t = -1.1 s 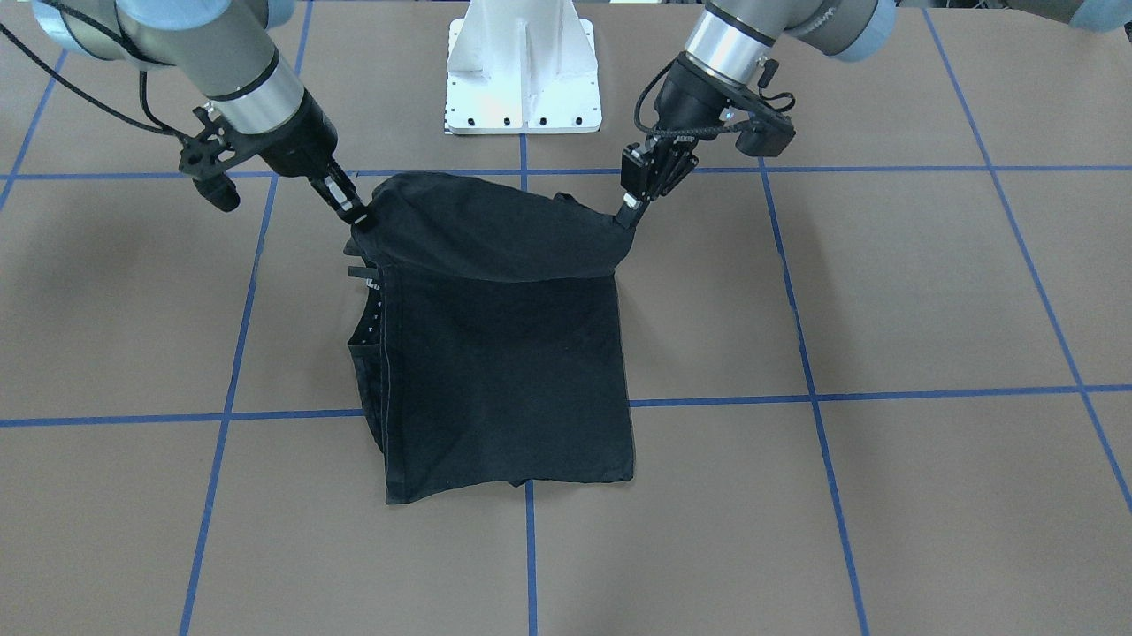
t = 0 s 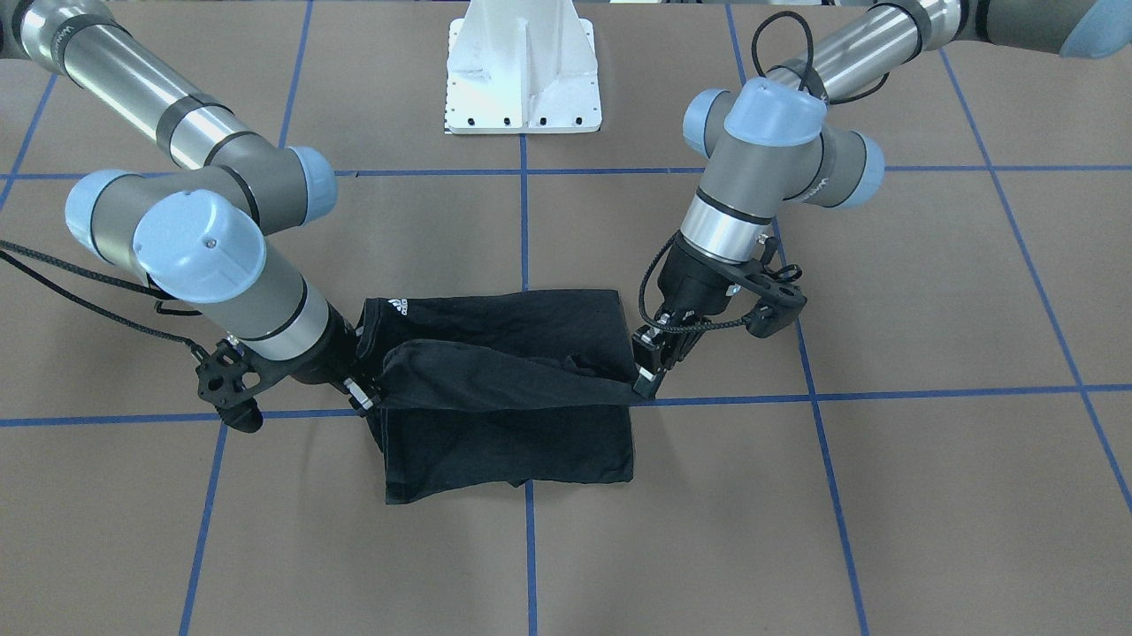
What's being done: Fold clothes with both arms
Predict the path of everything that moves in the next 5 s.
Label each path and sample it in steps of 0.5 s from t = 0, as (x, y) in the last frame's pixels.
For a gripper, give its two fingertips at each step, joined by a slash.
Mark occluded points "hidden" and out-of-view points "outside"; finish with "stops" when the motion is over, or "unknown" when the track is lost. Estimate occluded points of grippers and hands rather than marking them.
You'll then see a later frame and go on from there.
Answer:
black shirt: (502, 392) (502, 412) (502, 431) stops
robot's left gripper: (653, 430)/(653, 431) (678, 497)/(674, 501) (714, 509)/(685, 534) (729, 454)/(685, 474) (810, 377)/(745, 367) (992, 362)/(910, 335) outside/(1109, 292) outside outside outside outside
robot's right gripper: (375, 427)/(373, 425) (384, 491)/(374, 479) (394, 537)/(351, 484) (378, 500)/(335, 451) (224, 464)/(172, 435) outside outside outside outside outside outside

